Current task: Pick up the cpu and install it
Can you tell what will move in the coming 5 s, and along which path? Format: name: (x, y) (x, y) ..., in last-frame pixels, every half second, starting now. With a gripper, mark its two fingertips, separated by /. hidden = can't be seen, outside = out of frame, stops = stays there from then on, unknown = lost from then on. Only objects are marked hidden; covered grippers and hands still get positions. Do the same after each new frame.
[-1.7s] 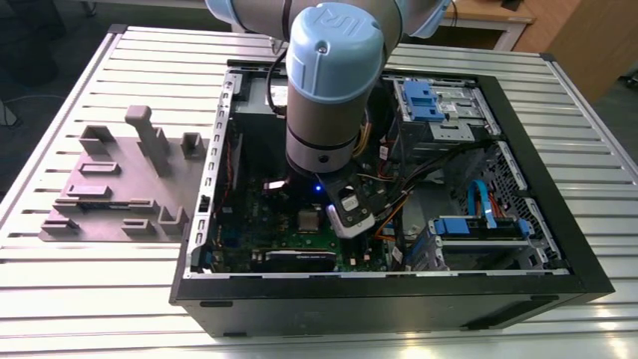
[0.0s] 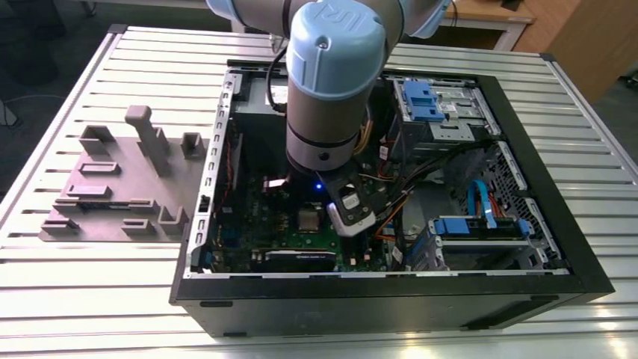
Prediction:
gripper: (326, 223)/(298, 223) (326, 222)/(298, 222) (326, 221)/(298, 221) (322, 220)/(303, 220) (316, 219)/(309, 219) (312, 219)/(312, 219) (313, 219)/(312, 219) (313, 219)/(312, 219) (313, 218)/(312, 218) stops

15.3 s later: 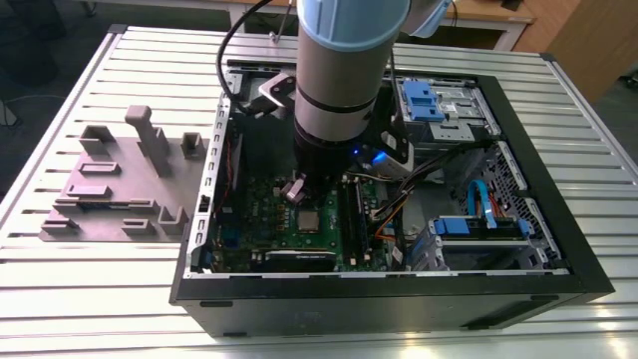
gripper: (320, 206)/(320, 206) (319, 205)/(319, 205) (319, 197)/(318, 197) (317, 197)/(317, 197) (316, 198)/(316, 198) (315, 199)/(315, 199) (319, 196)/(319, 197) (326, 187)/(326, 187) (330, 186)/(330, 186) (333, 184)/(333, 184) (336, 181)/(336, 182)

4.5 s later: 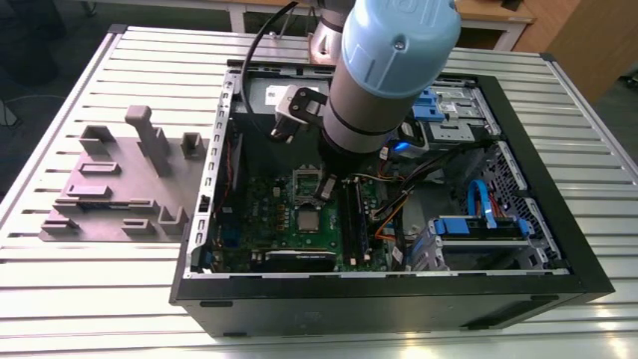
gripper: (333, 184)/(333, 184) (336, 181)/(336, 182) (338, 177)/(338, 177) (339, 175)/(339, 176) stops

